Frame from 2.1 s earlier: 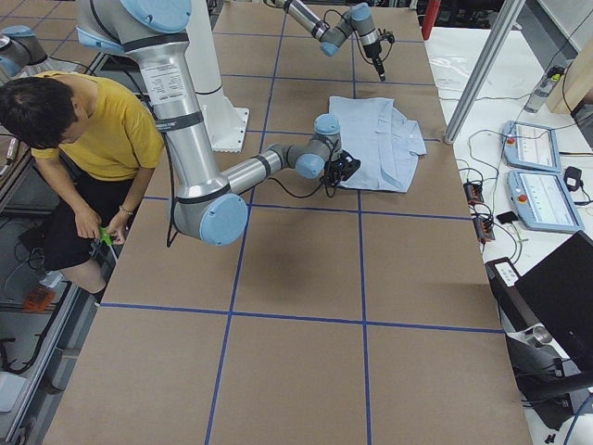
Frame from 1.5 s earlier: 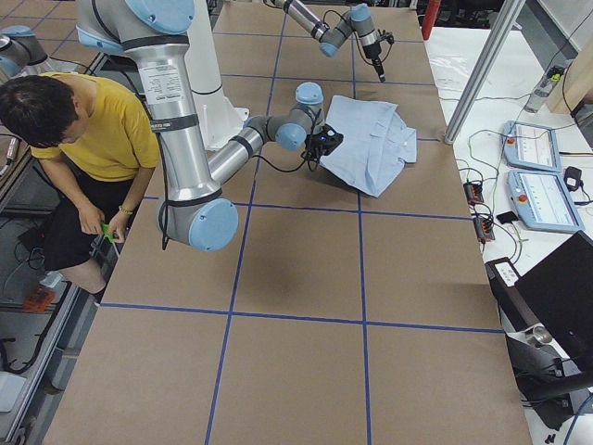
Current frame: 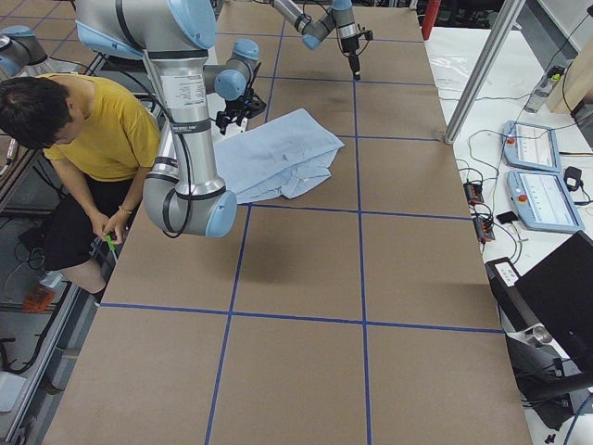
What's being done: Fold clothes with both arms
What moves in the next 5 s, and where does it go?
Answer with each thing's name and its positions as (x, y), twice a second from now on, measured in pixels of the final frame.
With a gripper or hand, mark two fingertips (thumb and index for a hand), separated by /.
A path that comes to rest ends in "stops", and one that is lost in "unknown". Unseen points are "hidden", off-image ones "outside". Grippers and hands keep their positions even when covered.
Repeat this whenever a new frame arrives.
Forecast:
robot's left gripper: (352, 81)/(354, 83) (318, 96)/(322, 97) (291, 103)/(296, 104) (285, 106)/(290, 108) (287, 107)/(292, 109) (291, 108)/(296, 109) (295, 110)/(300, 112) (295, 111)/(300, 112) (295, 111)/(299, 112) (297, 112)/(299, 113) (308, 110)/(308, 110)
robot's right gripper: (245, 126)/(231, 135) (307, 133)/(292, 145) (330, 138)/(317, 153) (332, 141)/(319, 155) (332, 145)/(318, 159) (332, 146)/(319, 160) (332, 147)/(318, 161) (331, 148)/(318, 162) (332, 149)/(318, 163) (333, 153)/(319, 167) (335, 153)/(322, 167)

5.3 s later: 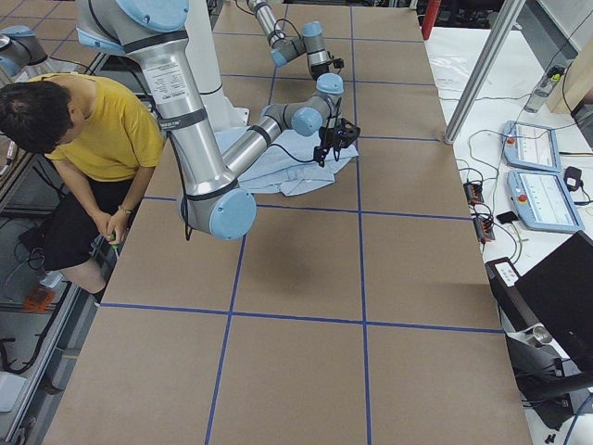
light blue shirt: (285, 155) (305, 150) (324, 146) (334, 144) stops
robot's left gripper: (327, 109)/(327, 109) (372, 108)/(372, 108) (392, 110)/(392, 110) (395, 100)/(400, 102) (391, 95)/(394, 98) (388, 92)/(390, 95) stops
robot's right gripper: (336, 152)/(322, 166) (336, 152)/(322, 166) (335, 151)/(322, 165) (332, 141)/(320, 156) (310, 134)/(301, 149) (297, 134)/(295, 148) (288, 134)/(291, 145) (285, 143)/(290, 153) (290, 159)/(297, 169) (290, 156)/(293, 167) (287, 137)/(278, 151)

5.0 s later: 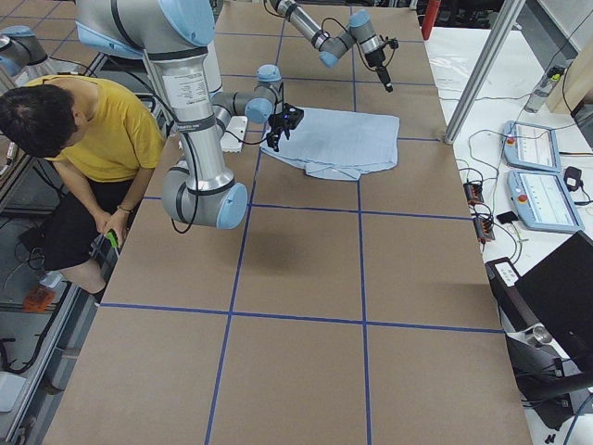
green-handled reacher stick: (125, 276) (125, 276) (125, 276) (125, 276) (125, 277) (124, 278) (123, 279) (123, 280) (103, 285) (64, 295) (38, 301)
hand on the left: (110, 230)/(105, 235) (110, 230)/(105, 235) (110, 229)/(105, 235) (110, 229)/(105, 234) (109, 228)/(104, 234) (106, 226)/(101, 234) (106, 227)/(101, 234) (108, 228)/(103, 234) (98, 228)/(92, 235) (77, 228)/(70, 236) (62, 228)/(54, 237)
hand on the right: (105, 232)/(118, 247) (105, 232)/(118, 247) (104, 231)/(118, 246) (104, 230)/(118, 246) (102, 231)/(116, 249) (98, 235)/(111, 257) (98, 237)/(111, 260) (100, 238)/(112, 260) (96, 227)/(102, 246) (85, 206)/(83, 218) (74, 180)/(65, 187)
robot's left gripper: (389, 91)/(391, 93) (389, 91)/(391, 92) (388, 91)/(390, 92) (388, 91)/(390, 93) (388, 91)/(390, 93) (388, 91)/(390, 93) (388, 91)/(390, 93) (387, 92)/(389, 93) (371, 92)/(374, 93) (327, 88)/(331, 87) (288, 107)/(292, 108)
robot's right gripper: (287, 138)/(278, 152) (290, 128)/(275, 142) (284, 131)/(268, 141) (280, 135)/(263, 143) (275, 141)/(259, 149) (276, 142)/(261, 149) (275, 142)/(264, 148) (270, 145)/(269, 146) (267, 149)/(267, 150) stops

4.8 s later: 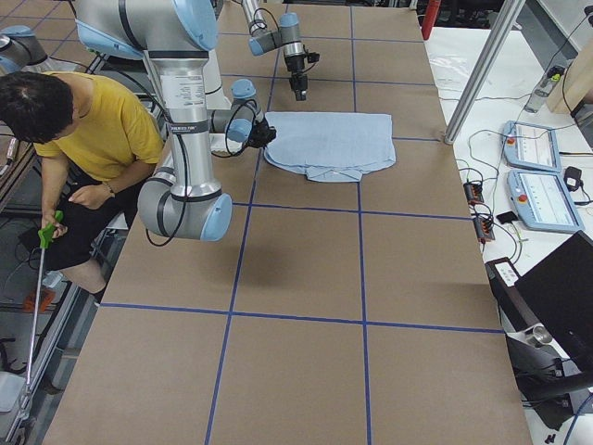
light blue shirt: (329, 144) (329, 144) (329, 144) (329, 144) (329, 144) (329, 144) (332, 143) (336, 143) (344, 144) (352, 145) (356, 146)
green-handled reacher stick: (37, 302) (39, 299) (42, 299) (45, 294) (48, 289) stops
hand on the left: (63, 228)/(55, 236) (61, 228)/(51, 237) (63, 228)/(52, 237) (56, 228)/(52, 238) (48, 229)/(52, 238) (39, 229)/(51, 238) (35, 229)/(51, 238) stops
hand on the right: (78, 191)/(69, 199) (64, 155)/(54, 160) (64, 149)/(51, 154) stops
robot's left gripper: (298, 102)/(303, 102) (274, 108)/(278, 110) (266, 111)/(270, 114) (267, 112)/(271, 115) (268, 113)/(271, 116) (269, 115)/(269, 115) (269, 111)/(269, 111) (284, 95)/(284, 95) (331, 90)/(331, 90) (358, 92)/(358, 92) (377, 103)/(377, 103)
robot's right gripper: (266, 150)/(266, 150) (266, 150)/(266, 150) (266, 150)/(266, 150) (266, 150)/(266, 150) (266, 150)/(266, 150) (266, 150)/(266, 150) (267, 146)/(266, 146) (284, 130)/(284, 130) (327, 125)/(326, 125) (355, 136)/(354, 136) (375, 146)/(374, 146)

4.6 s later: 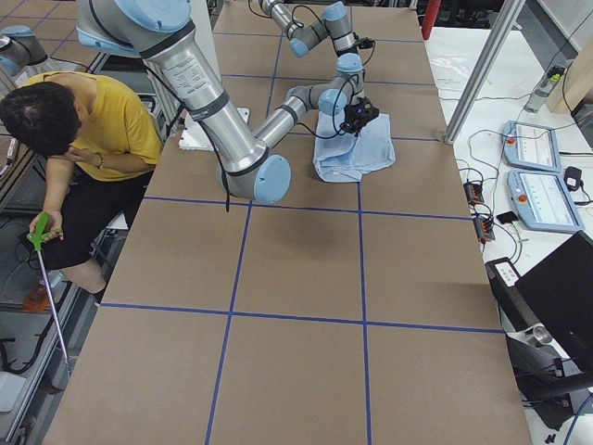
robot's left gripper: (361, 94)/(361, 94) (379, 103)/(379, 103) (385, 103)/(385, 103) (386, 104)/(386, 104) (389, 102)/(390, 103) (392, 94)/(398, 95) (382, 79)/(385, 82) (370, 47)/(368, 50) (358, 21)/(355, 24) (354, 13)/(351, 16) (355, 10)/(351, 14)
robot's right gripper: (358, 137)/(357, 137) (377, 146)/(377, 146) (389, 144)/(389, 145) (394, 144)/(393, 145) (399, 145)/(395, 148) (415, 153)/(400, 167) (414, 183)/(405, 201) (408, 215)/(406, 238) (388, 238)/(391, 264) (381, 260)/(384, 289) (375, 263)/(378, 293)

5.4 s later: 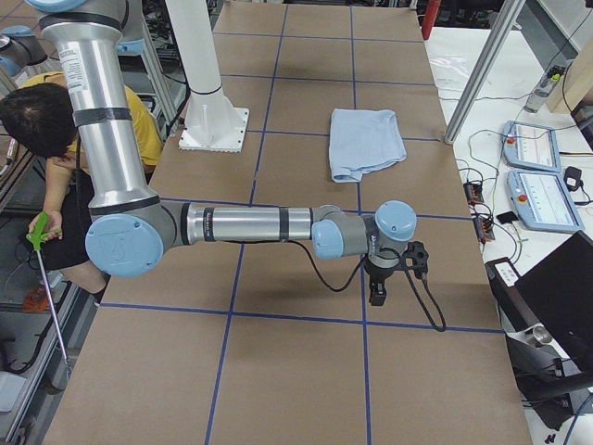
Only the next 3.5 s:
green-handled reacher stick: (50, 286) (50, 286) (50, 286) (50, 286) (50, 286) (49, 286) (53, 284) (61, 277)
robot's left gripper: (353, 2)/(349, 6) outside outside outside outside stops
robot's right gripper: (370, 270)/(372, 300) (345, 275)/(346, 306) (335, 267)/(337, 297) (334, 260)/(335, 291) (336, 259)/(337, 289) (340, 256)/(341, 287) (342, 255)/(344, 285) (348, 251)/(350, 281)

